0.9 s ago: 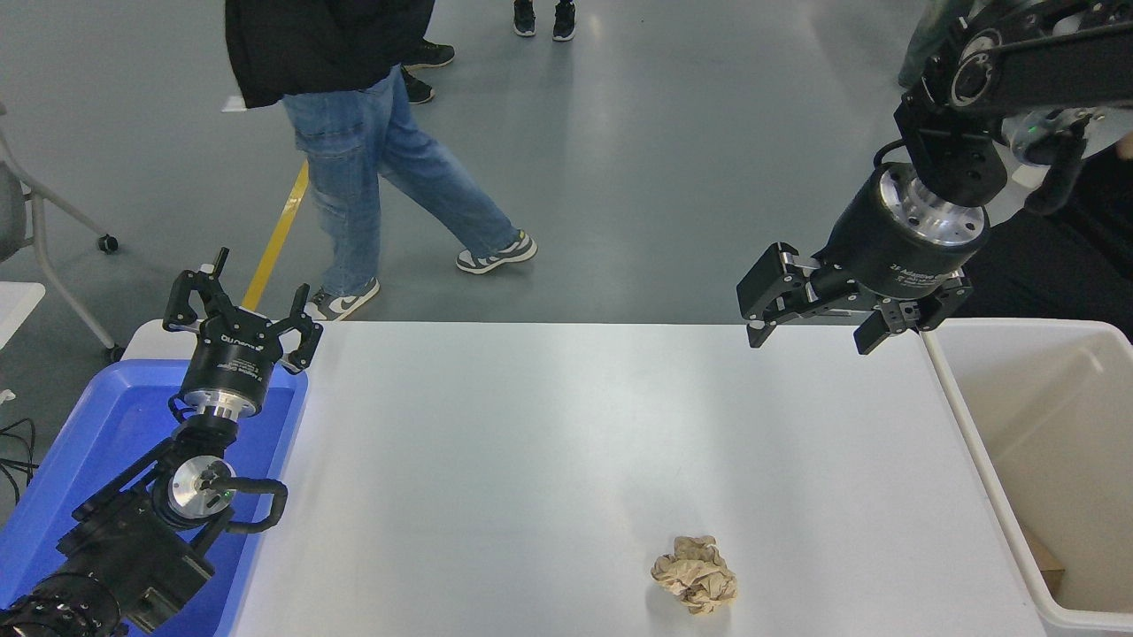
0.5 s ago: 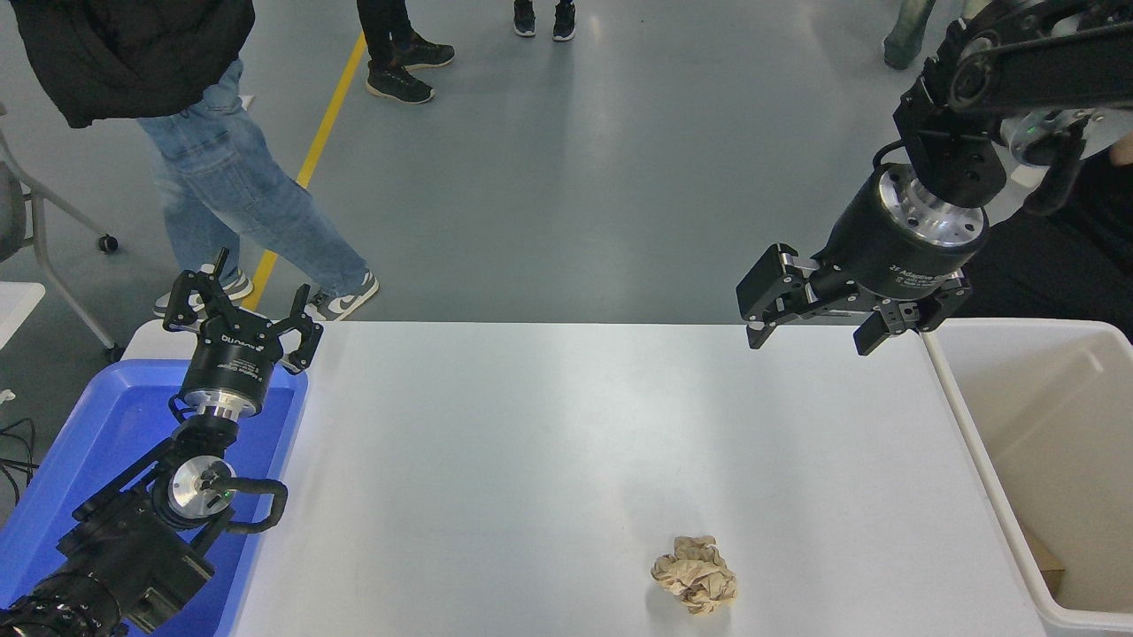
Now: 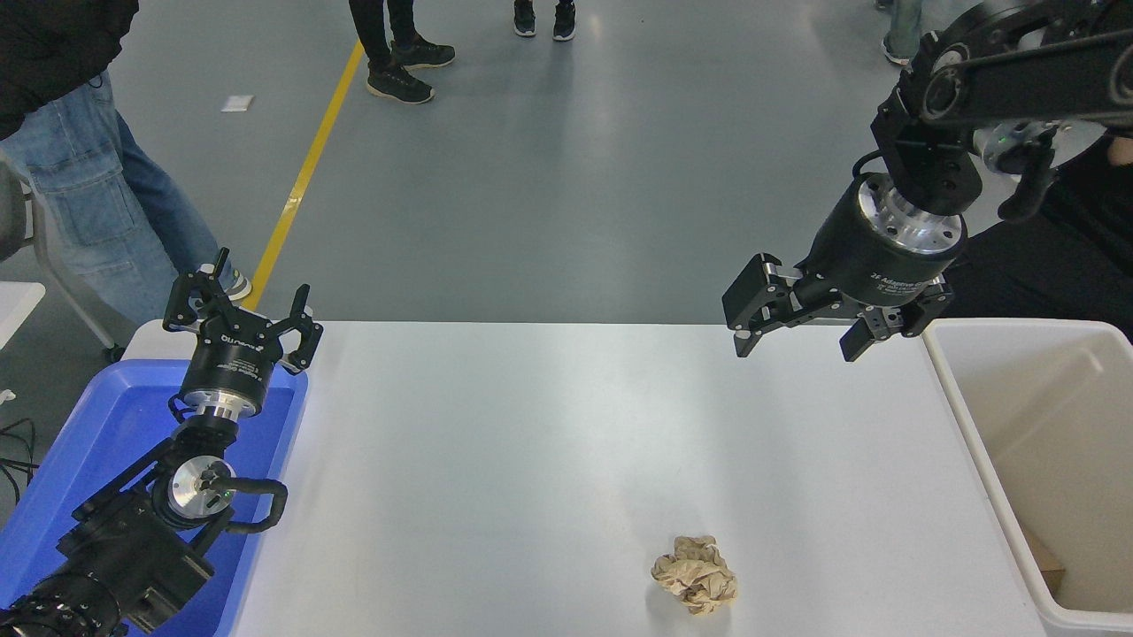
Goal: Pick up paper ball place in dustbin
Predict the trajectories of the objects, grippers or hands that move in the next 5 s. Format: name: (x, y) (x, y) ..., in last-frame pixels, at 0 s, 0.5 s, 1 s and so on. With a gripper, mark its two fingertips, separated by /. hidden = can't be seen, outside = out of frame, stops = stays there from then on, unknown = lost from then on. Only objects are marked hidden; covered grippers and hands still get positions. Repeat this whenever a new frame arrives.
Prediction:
crumpled brown paper ball: (696, 575) (696, 575) (696, 575) (696, 575) (696, 575) (696, 575) (696, 575) (695, 576) (690, 580) (688, 573) (714, 465)
robot's right gripper: (746, 343)/(844, 348) (734, 348)/(830, 350) (738, 347)/(834, 351) (724, 344)/(820, 343) (675, 480)/(761, 479) (675, 512)/(754, 519) (675, 533)/(750, 546) (678, 553)/(752, 571) (695, 575)/(704, 578) (701, 575)/(701, 575) (729, 442)/(729, 442)

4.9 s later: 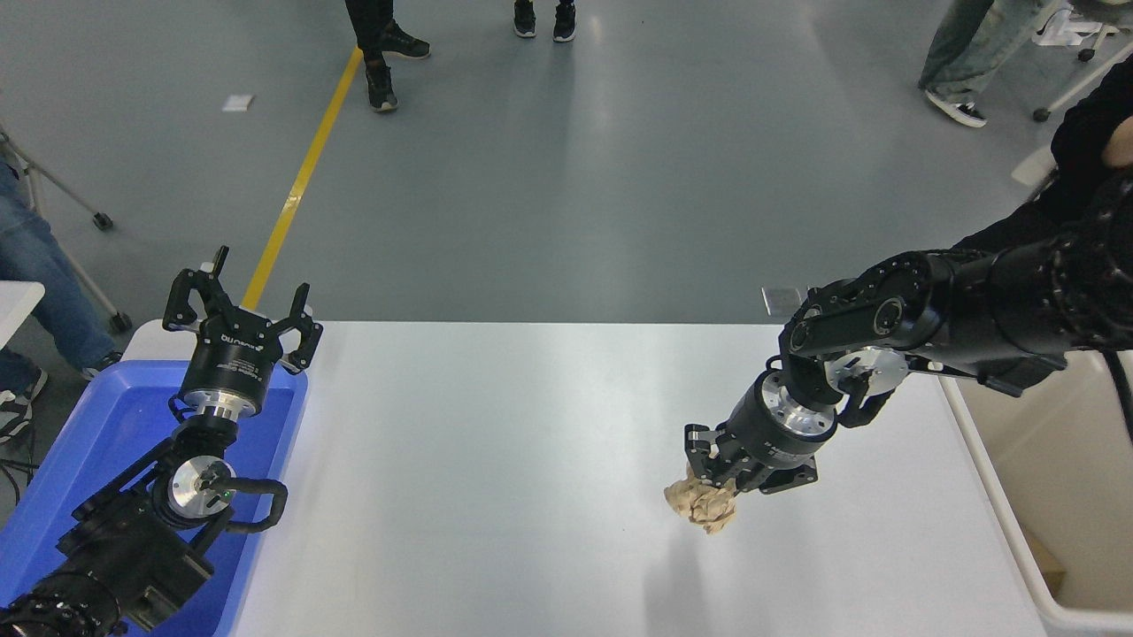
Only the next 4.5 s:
crumpled brown paper ball: (701, 501) (767, 318) (807, 225) (898, 226) (1007, 261) (1090, 336) (1110, 423) (1105, 444) hidden hidden
robot's right gripper: (718, 480)/(718, 480) (792, 301)/(792, 301) (819, 201)/(819, 201) (905, 218)/(905, 218) (1046, 263)/(1046, 263) (1127, 342)/(1127, 342) outside (1126, 421)/outside (1104, 399)/outside (1059, 284)/(1105, 344)

